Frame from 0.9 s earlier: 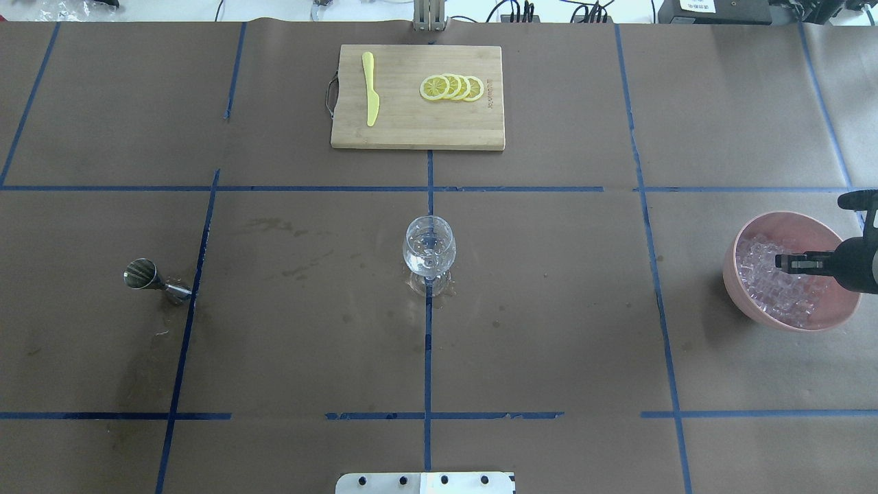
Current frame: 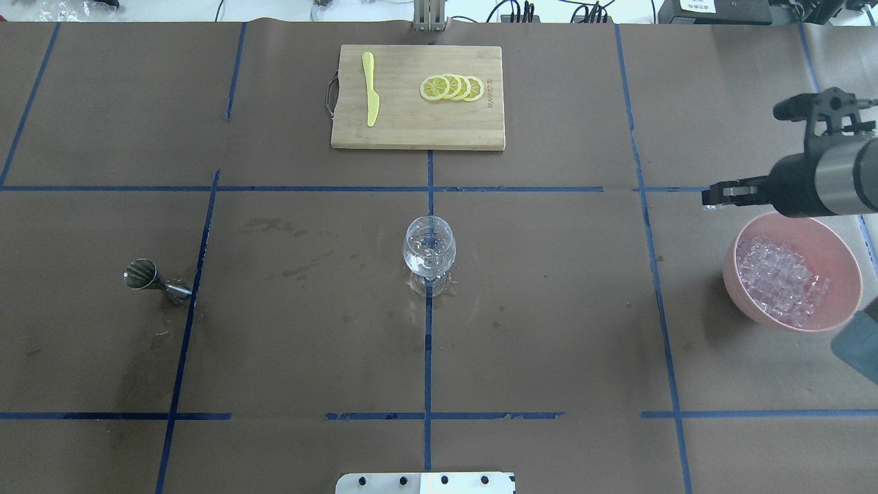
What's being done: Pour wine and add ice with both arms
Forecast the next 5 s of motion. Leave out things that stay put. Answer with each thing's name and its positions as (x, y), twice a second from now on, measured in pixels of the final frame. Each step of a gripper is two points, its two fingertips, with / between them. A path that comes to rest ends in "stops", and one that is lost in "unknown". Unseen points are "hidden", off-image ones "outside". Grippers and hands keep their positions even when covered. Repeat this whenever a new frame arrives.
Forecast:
clear ice cube: (712, 206) (612, 190) (505, 214) (444, 220) hidden hidden hidden (429, 252) stops
robot's right gripper: (701, 202)/(714, 201) (595, 178)/(611, 178) (494, 200)/(511, 202) (423, 207)/(440, 209) (424, 220)/(440, 221) (420, 232)/(437, 234) (404, 233)/(451, 236) (425, 214)/(492, 219) (550, 187)/(612, 180) (714, 194)/(769, 178) outside

